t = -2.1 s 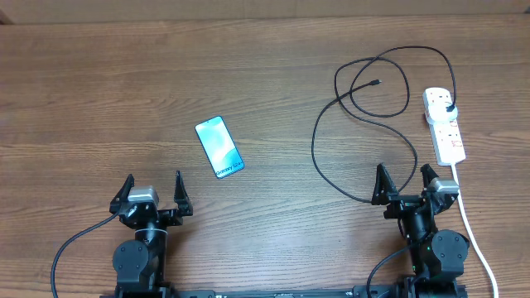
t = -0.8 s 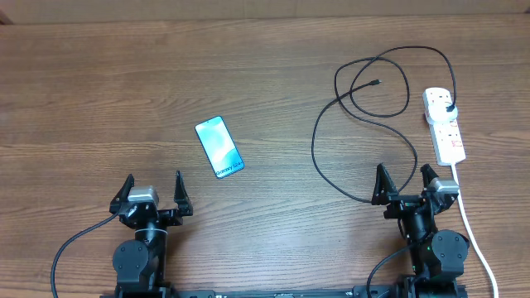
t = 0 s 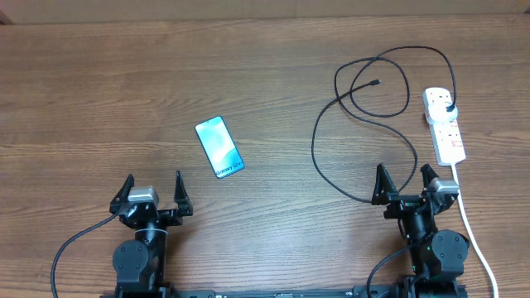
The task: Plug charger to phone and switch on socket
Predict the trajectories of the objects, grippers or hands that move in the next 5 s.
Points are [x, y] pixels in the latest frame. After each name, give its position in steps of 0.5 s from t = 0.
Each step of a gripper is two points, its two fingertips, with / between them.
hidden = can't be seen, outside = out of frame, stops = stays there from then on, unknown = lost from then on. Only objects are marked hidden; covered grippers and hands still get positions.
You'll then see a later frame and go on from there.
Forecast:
robot's left gripper: [133, 177]/[178, 173] [139, 175]/[183, 174] [156, 177]/[195, 177] [164, 176]/[202, 176] [157, 166]/[198, 165] [147, 153]/[191, 152] [139, 152]/[185, 148] [131, 140]/[178, 134] [140, 131]/[186, 127] [165, 130]/[210, 130] [189, 112]/[230, 104]

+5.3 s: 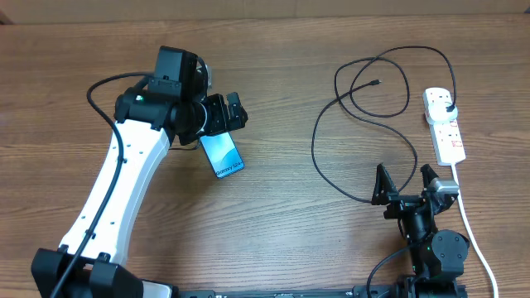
robot's left gripper: [207, 129]/[245, 116] [205, 144]/[243, 131] [199, 148]/[238, 135] [196, 152]/[234, 135] [200, 162]/[236, 145] [201, 164]/[236, 147] [199, 134]/[234, 114] [200, 146]/[234, 129] [201, 145]/[235, 129] [200, 143]/[233, 127] [200, 152]/[233, 136]

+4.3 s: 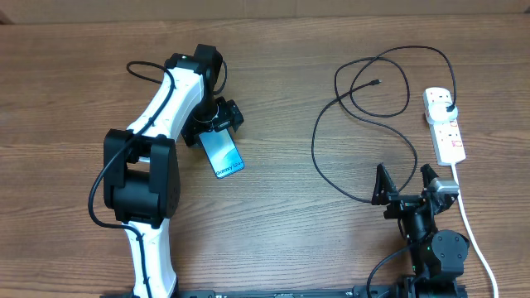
robot's left gripper: [201, 144]/[234, 128] [200, 148]/[233, 132] [200, 157]/[233, 141] [200, 157]/[233, 142] [202, 157]/[236, 144] [204, 157]/[237, 145] [204, 157]/[236, 144] [204, 157]/[238, 143] [203, 157]/[235, 143] [205, 156]/[232, 145] [203, 164]/[229, 153]

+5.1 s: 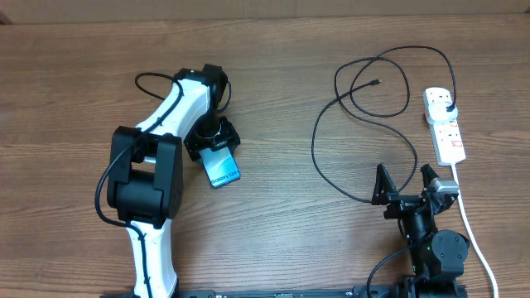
blue-screen smartphone: [216, 156] [236, 159] [261, 156] [276, 148] [276, 143] [276, 141] [276, 140] stops
robot's left gripper: [204, 162]/[230, 152] [225, 162]/[252, 151] [254, 164]/[275, 148] [271, 156]/[286, 133] [270, 152]/[283, 124] [270, 151]/[283, 124] [270, 151]/[283, 123] [270, 150]/[283, 123] [270, 149]/[283, 122] stops
robot's right gripper: [382, 166]/[423, 165] [382, 166]/[423, 165] [382, 166]/[423, 165] [382, 166]/[423, 165] [382, 166]/[423, 165] [382, 166]/[423, 165] [382, 166]/[423, 165] [382, 166]/[423, 165] [378, 166]/[416, 165] [361, 175]/[375, 175] [357, 182]/[373, 193]

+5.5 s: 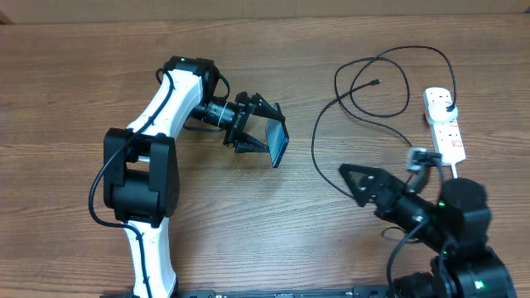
blue-screen smartphone: [277, 136] [277, 134] [277, 133] [277, 132] [277, 132] [277, 132] [275, 134] [273, 136] [297, 135] [331, 134] [363, 149]
robot's left gripper: [272, 145]/[284, 119] [272, 144]/[284, 118] [272, 144]/[284, 118] [272, 144]/[284, 118] [272, 143]/[284, 118] [272, 143]/[284, 118] [270, 143]/[282, 118] [268, 147]/[284, 113] [243, 132]/[250, 96] [170, 120]/[174, 89] [142, 149]/[168, 132]
robot's right gripper: [339, 170]/[360, 178] [277, 171]/[311, 168] [260, 158]/[298, 153] [266, 145]/[298, 143] [265, 134]/[291, 133] [268, 134]/[280, 133] [275, 134]/[278, 134] [273, 138]/[273, 138] [306, 135]/[306, 135] [346, 139]/[346, 139] [369, 152]/[369, 152]

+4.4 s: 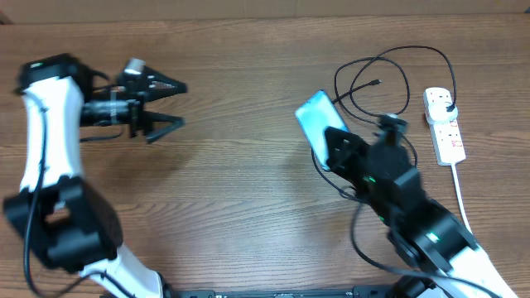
blue-screen smartphone: [324, 130] [362, 150] [366, 143] [369, 138] [340, 134] [311, 128] [287, 131] [279, 136] stops
robot's left gripper: [182, 119]/[184, 87] [144, 141]/[165, 121] [145, 189]/[182, 180] [137, 178]/[159, 147] [191, 160]/[188, 125] [248, 131]/[247, 98] [270, 134]/[271, 99] [279, 130]/[280, 107] [279, 127]/[279, 116] [274, 127]/[274, 123] [276, 125]/[277, 116]
robot's right gripper: [332, 133]/[332, 133] [368, 153]/[368, 153] [382, 147]/[382, 147] [372, 142]/[372, 142] [355, 135]/[355, 135] [311, 127]/[311, 127] [296, 130]/[296, 131] [286, 136]/[286, 136] [286, 135]/[286, 135] [282, 141]/[282, 141] [282, 138]/[282, 138]

